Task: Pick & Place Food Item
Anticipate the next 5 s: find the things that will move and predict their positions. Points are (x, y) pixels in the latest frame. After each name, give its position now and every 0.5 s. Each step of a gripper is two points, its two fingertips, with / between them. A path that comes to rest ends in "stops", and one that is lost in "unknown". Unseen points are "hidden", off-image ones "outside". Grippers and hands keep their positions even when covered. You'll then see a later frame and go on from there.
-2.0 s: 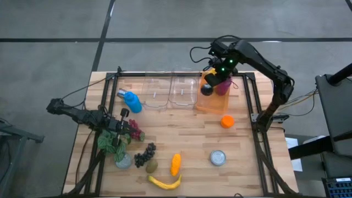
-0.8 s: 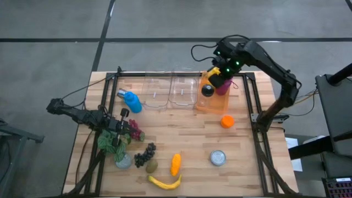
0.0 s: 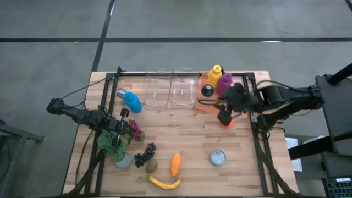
robot's left gripper: (138, 131)/(138, 131) (138, 131)/(138, 131) (138, 131)/(138, 131) (138, 131)/(138, 131) (138, 131)/(138, 131) (138, 131)/(138, 131) (138, 130)/(138, 130) (139, 119)/(139, 119) (139, 120)/(139, 120) (135, 109)/(135, 109) (137, 101)/(137, 101)
robot's right gripper: (215, 105)/(218, 99) (218, 109)/(223, 103) (222, 112)/(224, 105) (226, 111)/(228, 104) stops

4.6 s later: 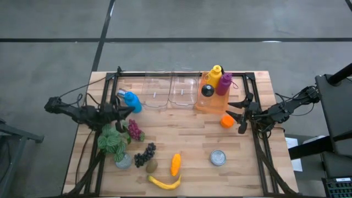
robot's left gripper: (135, 107)/(135, 107) (134, 99)/(134, 99) (121, 98)/(121, 98) (115, 92)/(122, 96) (122, 86)/(130, 92) (125, 89)/(132, 95) stops

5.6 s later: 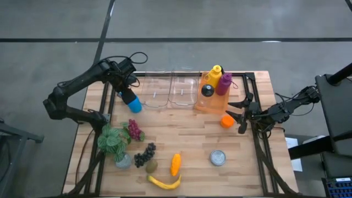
blue bottle: (132, 102) (132, 102) (132, 102) (131, 103) (130, 100) (132, 100) (140, 100) (153, 91) (163, 81) (171, 76) (180, 75)
robot's left gripper: (127, 92)/(129, 96) (128, 93)/(130, 96) (128, 93)/(130, 95) (128, 94)/(129, 96) (126, 91)/(128, 92) (127, 89)/(128, 90) (133, 90)/(135, 91) (147, 81)/(149, 83) (160, 70)/(161, 72) (166, 67)/(167, 69) (176, 65)/(177, 67)

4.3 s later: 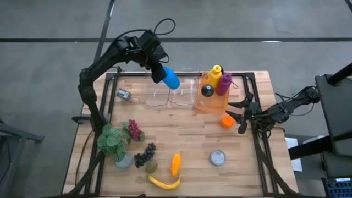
blue bottle: (168, 76) (176, 75) (185, 74) (194, 74) (198, 75) (200, 76) (198, 81) (194, 93) (191, 105) (190, 114) (191, 120)
robot's left gripper: (162, 68)/(163, 70) (172, 65)/(173, 67) (182, 65)/(183, 67) (186, 66)/(187, 68) (189, 68)/(189, 70) (192, 71)/(192, 73) (185, 65)/(185, 67) (172, 71)/(172, 73) (180, 96)/(180, 98) (188, 110)/(189, 112) (189, 111)/(189, 113)

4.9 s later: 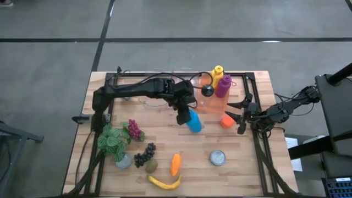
blue bottle: (191, 119) (192, 120) (192, 121) (187, 121) (179, 117) (177, 116) (177, 118) stops
robot's left gripper: (189, 111)/(189, 113) (188, 112)/(189, 114) (187, 111)/(188, 114) (188, 111)/(189, 114) (184, 107)/(185, 110) (179, 109)/(181, 115) (170, 108)/(174, 113) (163, 109)/(166, 115) (159, 114)/(162, 120) stops

